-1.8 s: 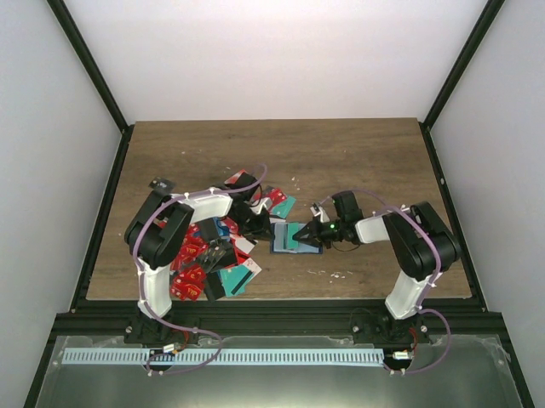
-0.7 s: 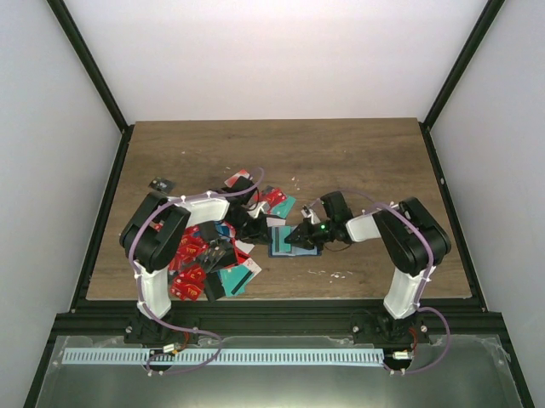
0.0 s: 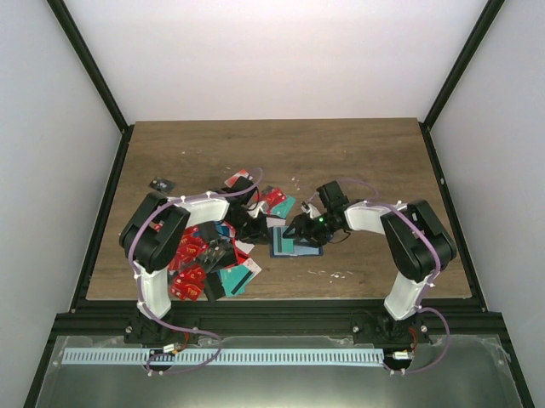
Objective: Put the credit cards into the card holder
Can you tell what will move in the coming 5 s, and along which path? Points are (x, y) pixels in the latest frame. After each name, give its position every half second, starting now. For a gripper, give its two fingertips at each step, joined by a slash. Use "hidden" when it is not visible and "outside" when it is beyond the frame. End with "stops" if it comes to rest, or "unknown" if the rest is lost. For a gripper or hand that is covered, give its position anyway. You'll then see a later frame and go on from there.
black card: (218, 251) (218, 251) (218, 251) (218, 251) (218, 251) (217, 251) (218, 247) (225, 223) (242, 233) (254, 247) (254, 247)
robot's left gripper: (268, 242)/(271, 242) (260, 237)/(265, 236) (222, 232)/(230, 230) (190, 254)/(196, 251) (192, 253)/(197, 250) (193, 253)/(198, 250) (194, 251)/(200, 248) (193, 212)/(205, 205) (194, 223)/(210, 212) (185, 246)/(199, 236) (190, 258)/(195, 255)
robot's right gripper: (283, 236)/(294, 243) (283, 235)/(296, 242) (261, 226)/(274, 230) (226, 244)/(236, 248) (222, 248)/(231, 252) (217, 249)/(224, 253) (221, 252)/(221, 253) (233, 219)/(234, 219) (238, 217)/(252, 218) (218, 235)/(232, 236) (212, 246)/(224, 249)

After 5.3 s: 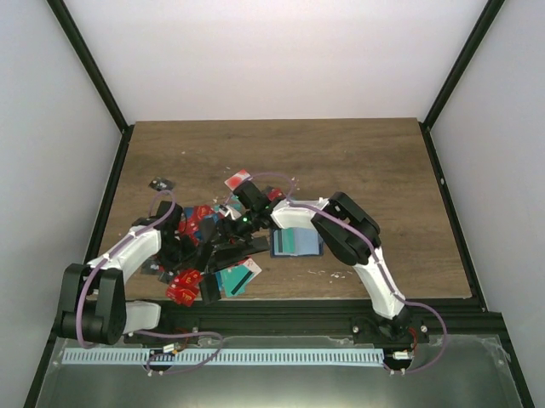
black card: (203, 255) (202, 256) (202, 257) (210, 239) (244, 201) (273, 205) (273, 211) (273, 216) (277, 222) (285, 232) (290, 235)
robot's left gripper: (189, 263)/(191, 262) (190, 263)/(191, 263) (190, 263)/(191, 262) (184, 224)/(192, 218) (206, 200)/(220, 195) (247, 204)/(252, 204) (263, 213)/(265, 214) (268, 214)/(268, 214) (271, 217)/(271, 217) (282, 233)/(283, 232) (286, 232)/(286, 232)
robot's right gripper: (208, 244)/(220, 247) (208, 247)/(215, 250) (210, 250)/(211, 250) (212, 235)/(212, 235) (265, 190)/(265, 190) (289, 200)/(289, 200) (289, 206)/(289, 206) (287, 210)/(287, 210) (301, 208)/(307, 211) (315, 231)/(322, 235) (318, 240)/(322, 243)

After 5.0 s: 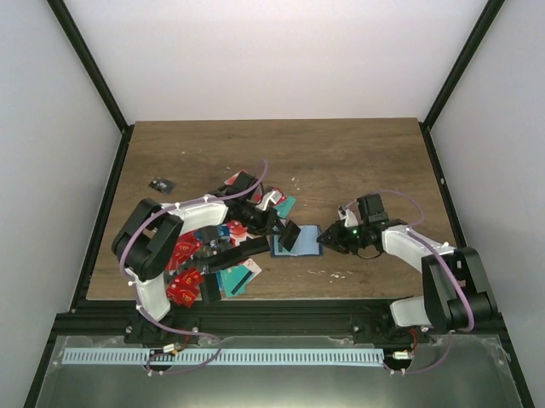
black card: (290, 235) (291, 238) (294, 237) (297, 234) (300, 234) stops
robot's left gripper: (286, 232)/(286, 232) (288, 235)/(288, 235) (291, 234)/(291, 234) (292, 232)/(292, 232) (296, 231)/(296, 231) (299, 234)/(299, 234) (298, 237)/(300, 237) (293, 241)/(301, 239) (292, 234)/(293, 234) (292, 238)/(292, 238) (291, 240)/(291, 240)
robot's right gripper: (318, 240)/(322, 243) (319, 248)/(322, 250) (317, 248)/(319, 250) (315, 249)/(317, 250) (313, 250)/(315, 251) (312, 249)/(314, 250) (313, 249)/(314, 250) (316, 247)/(318, 248) (313, 238)/(316, 241) (308, 236)/(313, 240) (303, 239)/(308, 243)

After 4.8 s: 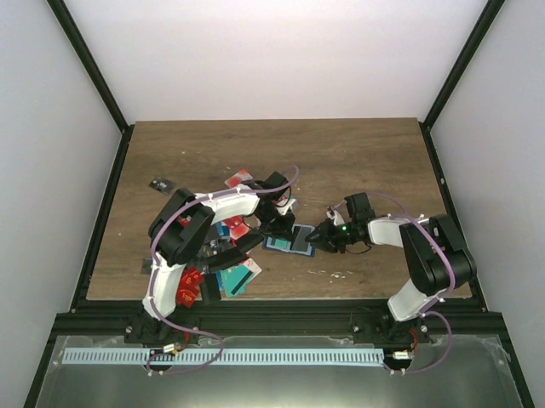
robot's left gripper: (291, 240)/(291, 240) (291, 240)/(292, 240) (295, 240)/(295, 240) (258, 224)/(259, 224) (237, 235)/(239, 235) (217, 235)/(223, 234) (196, 258)/(209, 251) (187, 239)/(199, 232) (194, 228)/(206, 221) (197, 232)/(209, 224) (201, 231)/(209, 225)
robot's right gripper: (305, 240)/(310, 244) (300, 237)/(305, 241) (295, 232)/(300, 236) (278, 230)/(284, 234) (260, 226)/(269, 232) (261, 221)/(271, 224) (234, 246)/(245, 247) (216, 234)/(228, 237) (211, 224)/(221, 228) (211, 222)/(220, 226) (215, 227)/(220, 229)

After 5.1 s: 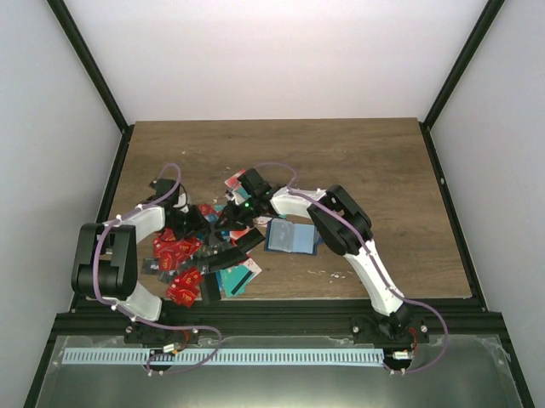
black card: (210, 234) (211, 235) (212, 236) (213, 236) (220, 226) (242, 209) (259, 205) (266, 206) (295, 221) (302, 238) (297, 235)
robot's left gripper: (202, 230)/(209, 225) (204, 229)/(208, 226) (205, 232)/(208, 230) (211, 231)/(211, 231) (215, 219)/(215, 219) (244, 200)/(244, 200) (258, 198)/(259, 198) (260, 201)/(264, 197) (264, 211)/(267, 210) (262, 225)/(262, 225) (262, 234)/(262, 234)
robot's right gripper: (215, 228)/(220, 230) (216, 232)/(221, 234) (217, 232)/(221, 234) (216, 232)/(221, 234) (230, 217)/(240, 222) (256, 217)/(262, 221) (265, 211)/(266, 212) (271, 211)/(271, 211) (302, 232)/(303, 232) (307, 245)/(307, 245) (301, 239)/(301, 239)

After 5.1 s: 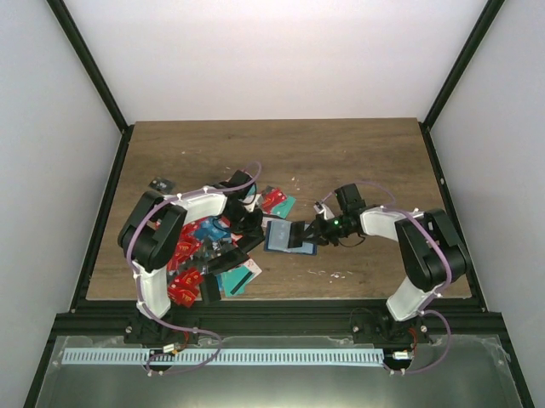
black card: (296, 235) (294, 233) (289, 232) (283, 232) (283, 233) (284, 235) (286, 236) (288, 236) (289, 237) (285, 237) (278, 237)
robot's right gripper: (300, 238)/(301, 238) (297, 237)/(297, 237) (293, 237)/(293, 237) (287, 237)/(287, 237) (285, 237)/(285, 238) (288, 239)/(288, 239) (292, 235)/(292, 235) (293, 235)/(294, 235) (294, 240)/(295, 240) (289, 242)/(289, 242) (283, 241)/(283, 241)

